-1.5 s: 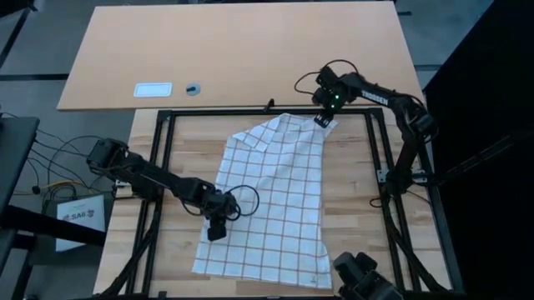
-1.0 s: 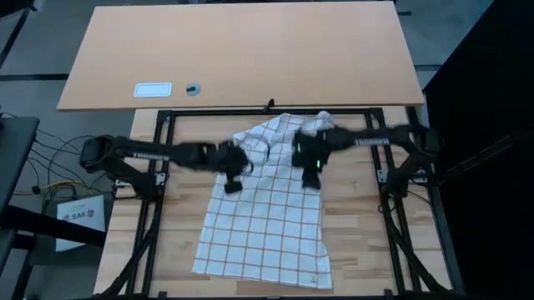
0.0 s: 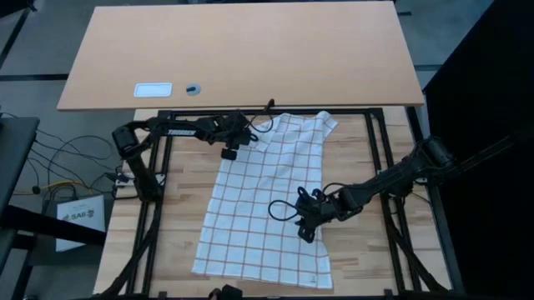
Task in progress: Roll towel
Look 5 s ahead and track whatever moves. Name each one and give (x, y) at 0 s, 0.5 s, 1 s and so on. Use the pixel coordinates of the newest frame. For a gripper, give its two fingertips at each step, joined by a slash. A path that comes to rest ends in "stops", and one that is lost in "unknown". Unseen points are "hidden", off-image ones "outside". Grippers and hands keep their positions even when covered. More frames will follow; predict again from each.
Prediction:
white checked towel: (268, 205) (264, 201) (260, 197) (258, 195) (257, 196) (257, 196) (257, 196) (256, 194) (253, 196) (257, 203) (262, 211)
robot's left gripper: (242, 134)/(241, 141) (244, 131)/(244, 137) (234, 121)/(234, 121) (230, 119)/(230, 119) (238, 125)/(239, 128) (238, 127)/(238, 132) (237, 127)/(238, 133) (236, 129)/(237, 130) (236, 129)/(236, 129) (237, 118)/(237, 118) (233, 111)/(234, 113)
robot's right gripper: (295, 223)/(299, 215) (297, 224)/(300, 216) (298, 228)/(301, 220) (298, 232)/(301, 224) (291, 235)/(293, 227) (291, 246)/(294, 238) (291, 244)/(293, 236) (289, 243)/(292, 235) (285, 235)/(288, 228) (293, 263)/(295, 255) (296, 265)/(299, 257)

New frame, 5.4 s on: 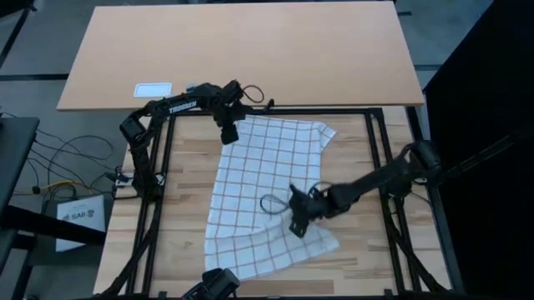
white checked towel: (267, 198) (267, 198) (268, 204) (270, 209) (270, 210) (280, 203) stops
robot's left gripper: (233, 132)/(233, 134) (232, 139)/(232, 140) (241, 135)/(242, 137) (241, 143)/(241, 144) (233, 159)/(233, 161) (231, 161)/(232, 162) (238, 168)/(238, 170) (262, 186)/(261, 193) (245, 216)/(242, 227) (242, 260)/(241, 272) (242, 275)/(242, 287)
robot's right gripper: (293, 221)/(297, 214) (299, 246)/(302, 238) (304, 254)/(308, 247) (300, 251)/(303, 243) (304, 200)/(307, 193) (303, 170)/(306, 165) (308, 187)/(309, 180) (318, 213)/(320, 201) (338, 255)/(334, 240) (343, 272)/(341, 257) (343, 278)/(342, 263)

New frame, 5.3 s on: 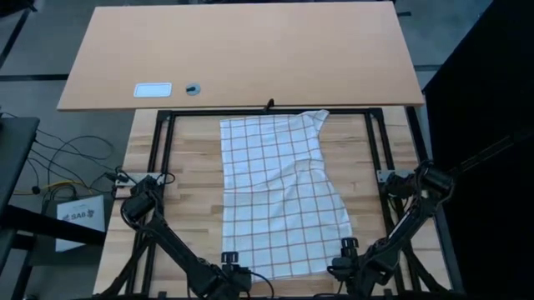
white checked towel: (282, 202) (282, 202) (281, 202) (280, 208) (279, 219) (278, 227) (278, 217) (277, 203) (273, 191) (272, 184) (272, 178)
robot's left gripper: (240, 278)/(240, 289) (237, 275)/(238, 286) (234, 274)/(234, 280) (231, 276)/(231, 276) (225, 283)/(225, 283) outside (222, 254)/(222, 254) (226, 194)/(226, 194) (226, 163)/(226, 163) (226, 143)/(226, 143) (226, 137)/(226, 137)
robot's right gripper: (342, 277)/(341, 262) (341, 275)/(339, 260) (342, 268)/(340, 257) (343, 267)/(343, 266) (346, 282)/(346, 282) outside (342, 251)/(342, 251) (330, 198)/(330, 198) (322, 165)/(322, 165) (328, 142)/(328, 142) (322, 145)/(322, 145)

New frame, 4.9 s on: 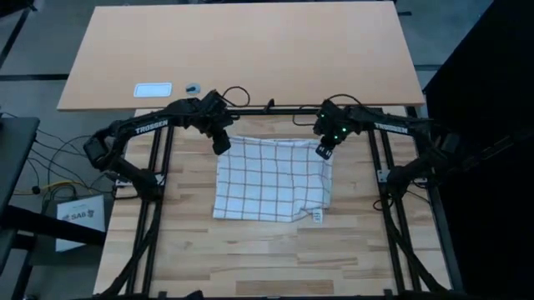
white checked towel: (272, 179) (270, 172) (267, 168) (267, 167) (267, 167) (267, 168) (267, 169) (267, 170) (267, 173) (268, 176) (270, 177)
robot's left gripper: (228, 138)/(228, 138) (223, 131)/(223, 131) (219, 127)/(221, 130) (224, 147)/(226, 152) (228, 146)/(229, 152) (227, 147)/(229, 152) (227, 147)/(229, 152) (228, 158)/(229, 163) stops
robot's right gripper: (322, 146)/(322, 146) (322, 140)/(322, 140) (314, 132)/(316, 128) (312, 186)/(314, 180) (307, 204)/(312, 198) (304, 191)/(310, 186) (303, 191)/(305, 190) (305, 192)/(305, 192) (307, 207)/(307, 207) (316, 221)/(316, 221) (321, 227)/(322, 226)

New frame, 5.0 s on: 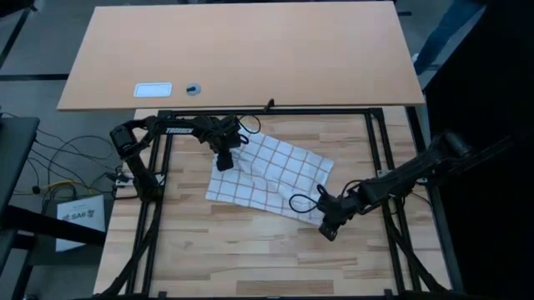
white checked towel: (270, 177) (255, 190) (263, 191) stops
robot's left gripper: (226, 155)/(227, 161) (222, 159)/(222, 165) (217, 157)/(219, 162) (217, 162)/(220, 168) (213, 200)/(215, 206) (203, 211)/(205, 217) (215, 200)/(217, 206) (228, 206)/(231, 212) (223, 219)/(224, 225) (220, 202)/(222, 209) (219, 187)/(222, 193)
robot's right gripper: (321, 227)/(322, 226) (318, 212)/(321, 208) (332, 218)/(332, 213) (311, 178)/(312, 173) (304, 168)/(307, 164) (305, 166)/(308, 162) (305, 164)/(307, 160) (303, 160)/(305, 156) (306, 152)/(309, 149) (302, 164)/(304, 160) (308, 175)/(310, 170)

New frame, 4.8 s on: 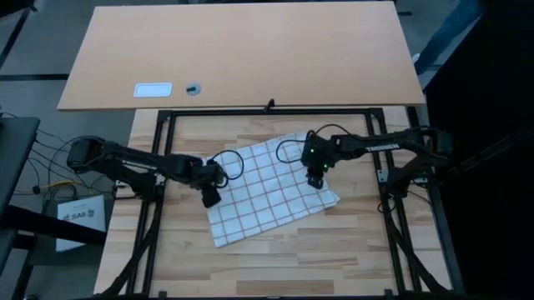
white checked towel: (267, 189) (265, 188) (260, 185) (255, 187) stops
robot's left gripper: (212, 184)/(215, 189) (213, 185)/(216, 191) (212, 170)/(214, 176) (215, 185)/(217, 191) (204, 213)/(205, 220) (202, 216)/(203, 222) (201, 215)/(203, 222) (201, 216)/(203, 222) (198, 217)/(199, 224) (205, 222)/(205, 229) (214, 214)/(215, 223)
robot's right gripper: (306, 176)/(307, 171) (311, 177)/(312, 173) (312, 195)/(313, 190) (310, 210)/(309, 204) (310, 221)/(310, 215) (310, 220)/(310, 215) (318, 221)/(318, 215) (310, 228)/(310, 223) (318, 229)/(317, 224) (314, 229)/(313, 223) (311, 233)/(310, 227)

